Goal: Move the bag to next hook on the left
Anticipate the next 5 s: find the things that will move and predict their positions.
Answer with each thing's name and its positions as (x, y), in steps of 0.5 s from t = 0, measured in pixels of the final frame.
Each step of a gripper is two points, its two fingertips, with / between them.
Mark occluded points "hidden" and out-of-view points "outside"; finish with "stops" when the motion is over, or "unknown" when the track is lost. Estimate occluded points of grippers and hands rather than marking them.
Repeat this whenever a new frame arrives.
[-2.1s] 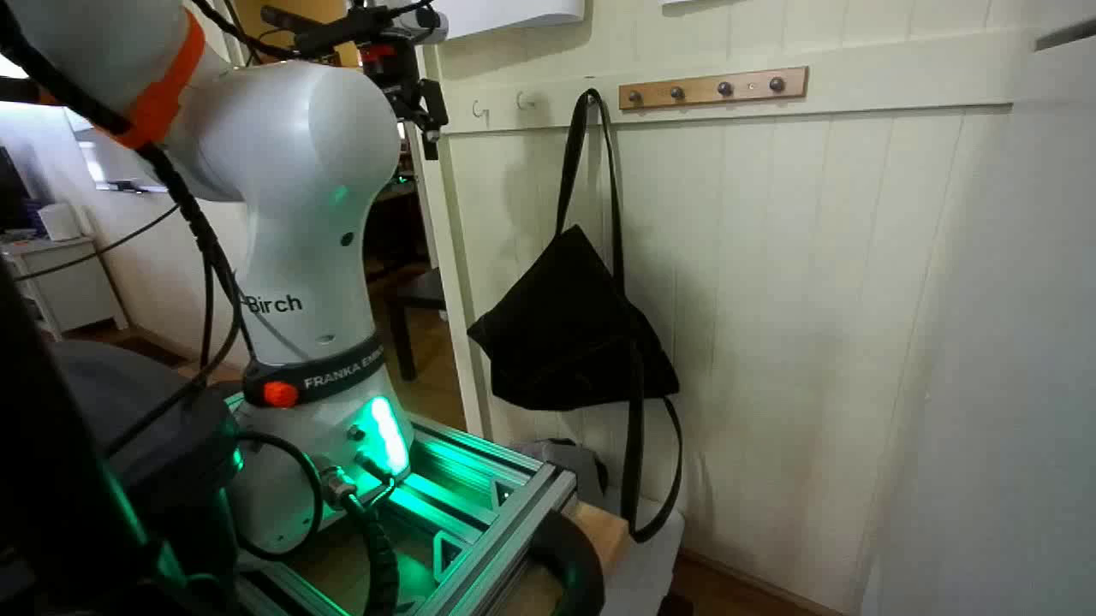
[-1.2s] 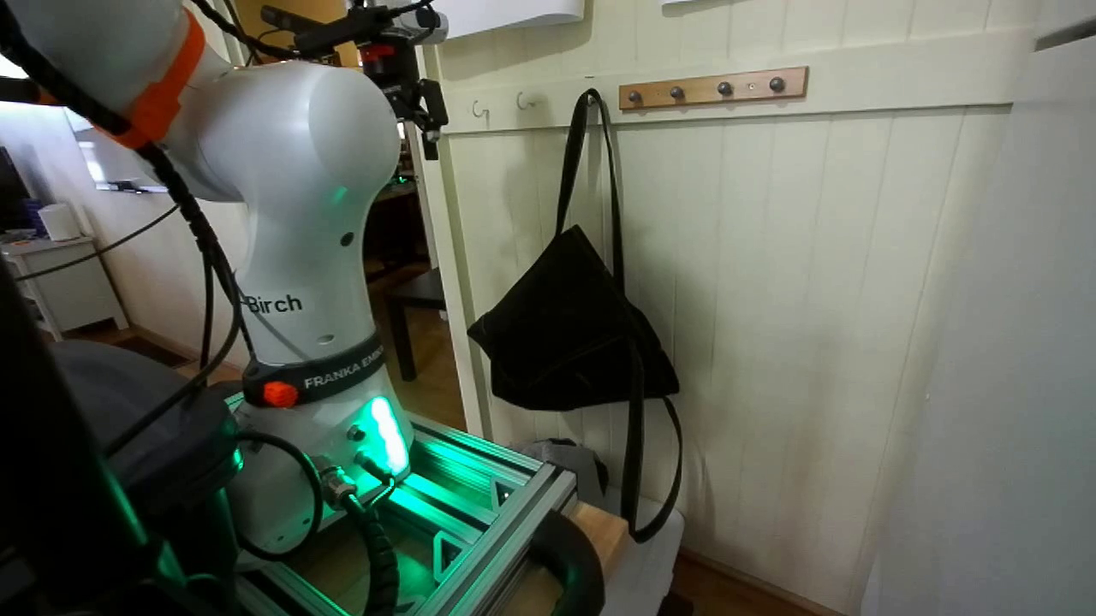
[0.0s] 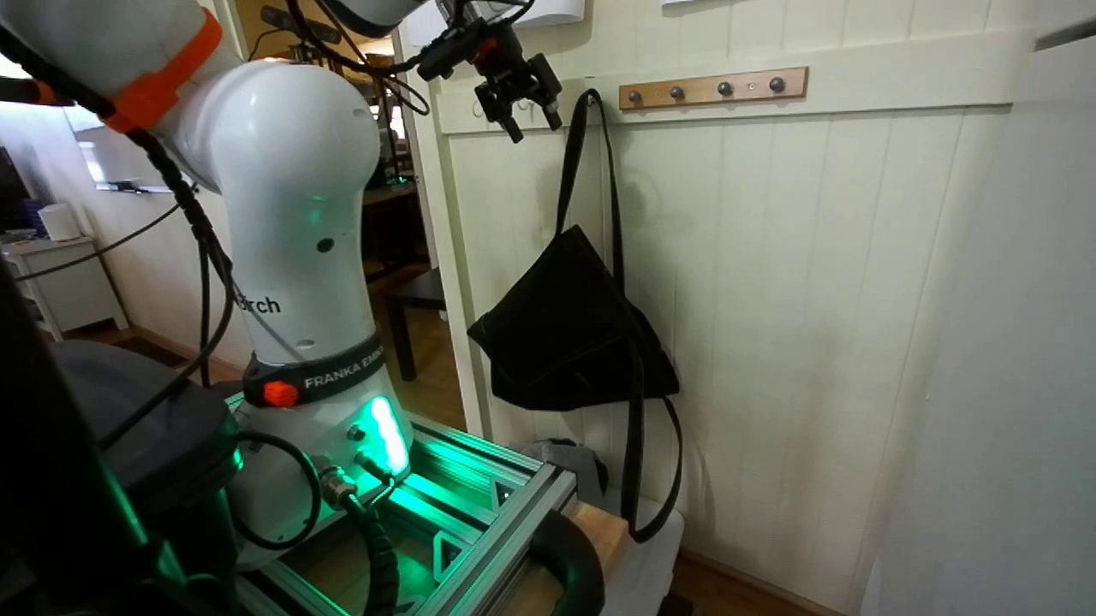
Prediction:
gripper: (558, 128)/(522, 142) (582, 124)/(547, 136) (587, 124)/(553, 132) (588, 123)/(554, 131) (589, 117)/(555, 126) (590, 117)/(556, 123) (589, 134)/(556, 137) (586, 144)/(554, 145) (588, 146)/(558, 148) (584, 149)/(571, 150) (579, 150)/(576, 151)

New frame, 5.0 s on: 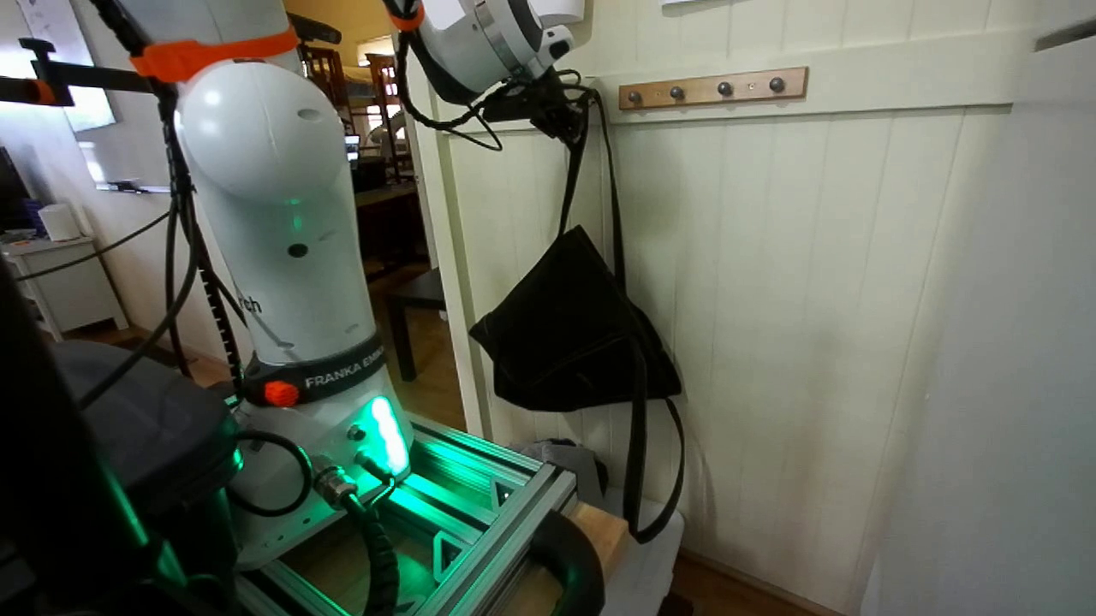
black tote bag: (579, 323) (571, 315) (565, 307) (564, 296) (555, 294) (553, 296) (560, 283) (556, 280) (543, 288) (530, 296) (555, 293)
gripper: (579, 150)/(576, 151) (570, 144)/(567, 144) (562, 125)/(559, 126) (556, 109)/(553, 110) (537, 111)/(534, 112) (533, 115)/(531, 116) (548, 92)/(545, 94) (552, 96)/(550, 98) (535, 111)/(533, 113) (525, 115)/(523, 117) (526, 112)/(524, 113)

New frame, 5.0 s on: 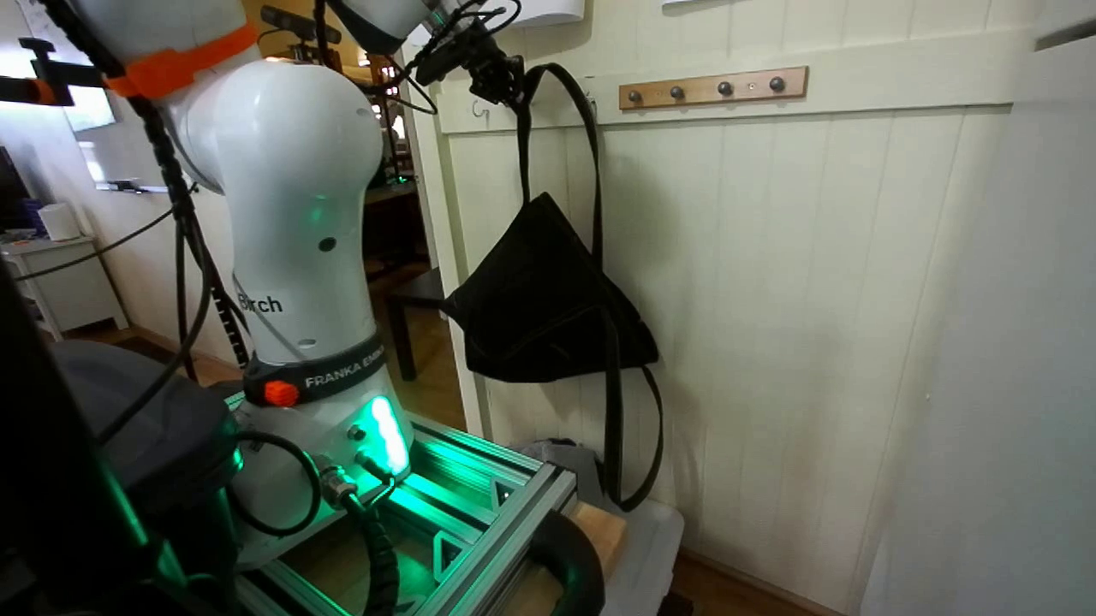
black tote bag: (555, 293) (534, 296) (522, 293) stops
gripper: (526, 112)/(524, 113) (520, 121)/(518, 123) (509, 120)/(507, 122) (506, 121)/(504, 122) (502, 123)/(500, 124) (510, 125)/(507, 125) (506, 120)/(504, 120) (511, 116)/(508, 117) (514, 122)/(511, 123) (513, 122)/(511, 123) (508, 130)/(506, 130)

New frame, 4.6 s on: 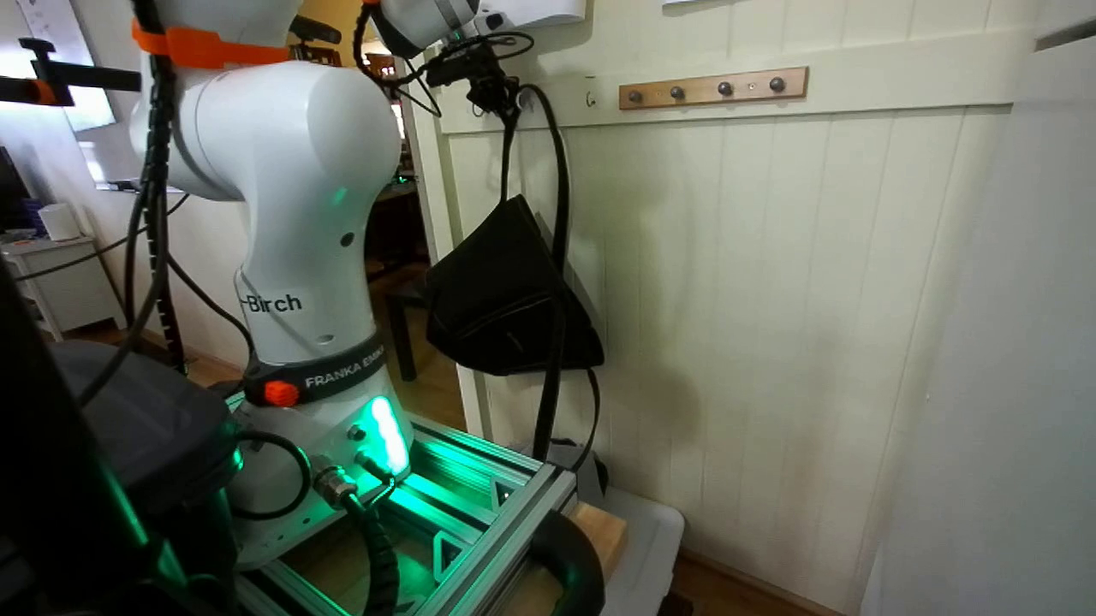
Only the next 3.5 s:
black tote bag: (515, 291) (514, 293) (515, 299) (517, 305) (521, 310) stops
gripper: (513, 123)/(511, 124) (507, 130)/(505, 130) (504, 130)/(502, 131) (510, 127)/(489, 129) (506, 119)/(472, 122) (494, 119)/(458, 121) (493, 115)/(456, 118) (507, 117)/(470, 121)

